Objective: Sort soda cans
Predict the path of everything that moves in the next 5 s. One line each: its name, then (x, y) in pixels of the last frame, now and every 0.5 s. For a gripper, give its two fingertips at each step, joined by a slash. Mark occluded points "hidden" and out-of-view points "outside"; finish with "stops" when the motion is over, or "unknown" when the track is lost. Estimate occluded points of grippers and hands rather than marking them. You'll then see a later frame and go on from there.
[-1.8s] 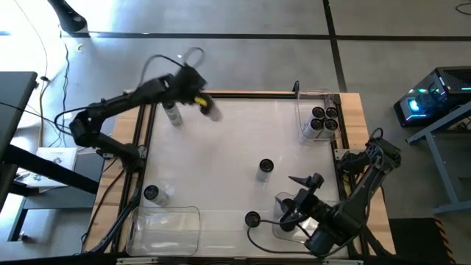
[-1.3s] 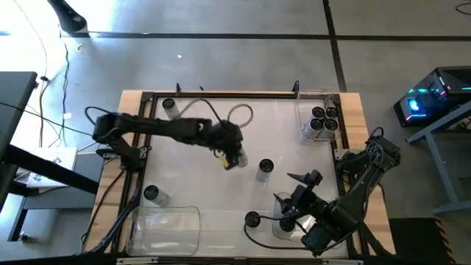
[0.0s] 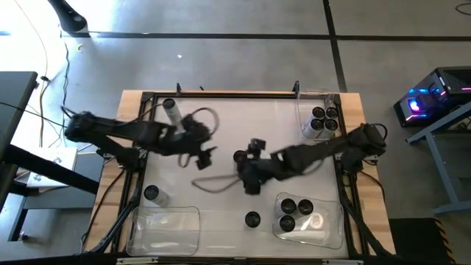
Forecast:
silver can with black top: (240, 161) hidden hidden hidden (294, 167) (322, 188) (325, 214) (311, 222) (305, 225) (300, 227) (300, 227)
robot's left gripper: (211, 131)/(217, 146) (194, 152)/(200, 164) stops
robot's right gripper: (239, 176)/(241, 155) (235, 168)/(236, 149) (237, 168)/(237, 150) (239, 167)/(239, 155) (294, 160)/(299, 147) (318, 190)/(323, 179) (324, 217)/(331, 206) (306, 228)/(311, 216) (299, 234)/(303, 221) (298, 236)/(303, 220) (287, 233)/(290, 213)

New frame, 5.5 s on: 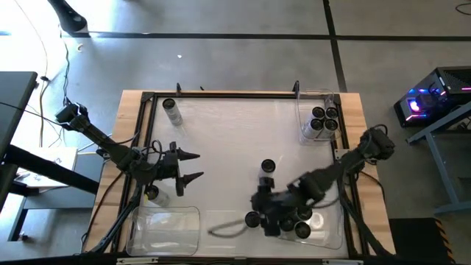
silver can with black top: (252, 219) (252, 219) (252, 219) (252, 219) (247, 218) (222, 213) (200, 216) (188, 213) (196, 201) (226, 189) (236, 193)
robot's left gripper: (200, 157)/(204, 173) (202, 159)/(206, 175) (202, 160)/(206, 175) (202, 160)/(206, 175) (202, 160)/(206, 175) (202, 160)/(205, 176) (189, 157)/(193, 173) (186, 155)/(190, 171) (186, 155)/(190, 171) (187, 156)/(192, 172) (213, 172)/(215, 189)
robot's right gripper: (253, 221)/(251, 203) (252, 226)/(248, 208) (251, 227)/(247, 210) (254, 231)/(250, 214) (255, 231)/(251, 214) (231, 219)/(228, 204) (201, 224)/(195, 210) (192, 218)/(187, 205) (190, 213)/(185, 199) (239, 189)/(238, 175) (235, 200)/(234, 187)

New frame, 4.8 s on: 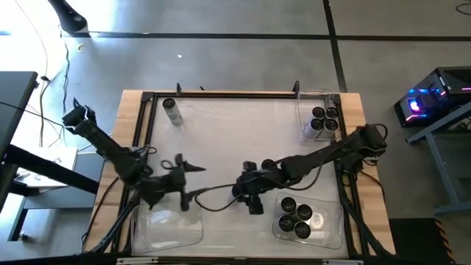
silver can with black top: (237, 192) (234, 194) (231, 196) (229, 197) (229, 197) (228, 198) (228, 200) (228, 199) stops
robot's left gripper: (206, 170)/(209, 188) (218, 177)/(218, 194) (223, 187)/(219, 205) (232, 190)/(225, 207) (239, 189)/(231, 205) (239, 187)/(232, 203) (236, 191)/(229, 207) (236, 186)/(230, 202) (236, 185)/(230, 202) (234, 191)/(227, 207) (237, 192)/(230, 208)
robot's right gripper: (237, 200)/(235, 187) (233, 202)/(231, 187) (231, 203)/(227, 184) (259, 201)/(259, 181) (261, 206)/(261, 186) (262, 211)/(262, 190) (262, 211)/(262, 191) (264, 214)/(263, 193) stops

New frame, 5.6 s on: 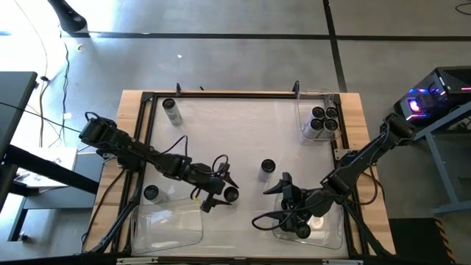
silver can with black top: (231, 196) (232, 195) (231, 194) (215, 198) (192, 209) (188, 211) (189, 210) (190, 209) (190, 207) stops
robot's left gripper: (239, 188)/(232, 204) (239, 188)/(233, 204) (239, 188)/(236, 201) (219, 181)/(224, 195) (180, 195)/(190, 205) (188, 203)/(198, 212) (188, 200)/(198, 209) (188, 198)/(198, 207) (189, 196)/(199, 205) (183, 195)/(197, 206) (177, 197)/(190, 211)
robot's right gripper: (264, 215)/(263, 194) (264, 215)/(263, 194) (264, 215)/(263, 195) (258, 193)/(263, 174) (258, 196)/(262, 177) (258, 196)/(263, 177) (257, 195)/(262, 176) (255, 193)/(260, 174) stops

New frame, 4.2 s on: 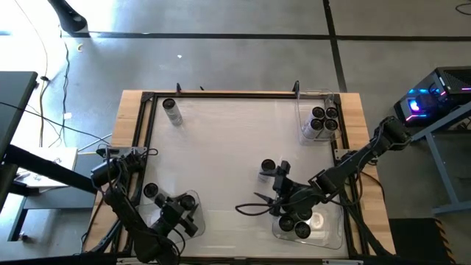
robot's left gripper: (188, 195)/(198, 204) (180, 195)/(194, 208) (176, 197)/(188, 212) (173, 199)/(183, 214) (176, 207)/(187, 222) (183, 207)/(193, 222) (175, 208)/(185, 223) (183, 215)/(191, 231) (187, 216)/(195, 232) (189, 219)/(196, 233) (194, 217)/(196, 221)

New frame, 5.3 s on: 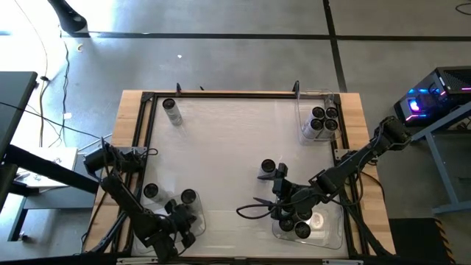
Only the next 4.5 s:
silver can with black top: (266, 170) (266, 170) (266, 170) (266, 170) (266, 170) (266, 170) (258, 177) (243, 189) (212, 217) (220, 212)
robot's left gripper: (197, 218)/(197, 218) (197, 224)/(197, 224) (197, 214)/(197, 214) (198, 221)/(198, 221) (195, 227)/(195, 227) (195, 219)/(195, 219) (195, 212)/(197, 220) (191, 214)/(193, 223) (175, 205)/(176, 213) (175, 207)/(176, 215)
robot's right gripper: (253, 198)/(257, 179) (254, 198)/(257, 179) (254, 198)/(257, 179) (254, 199)/(257, 179) (258, 193)/(259, 172) (261, 174)/(267, 157) (260, 174)/(266, 160) (248, 179)/(250, 166) (218, 232)/(209, 217) (214, 221)/(207, 206)

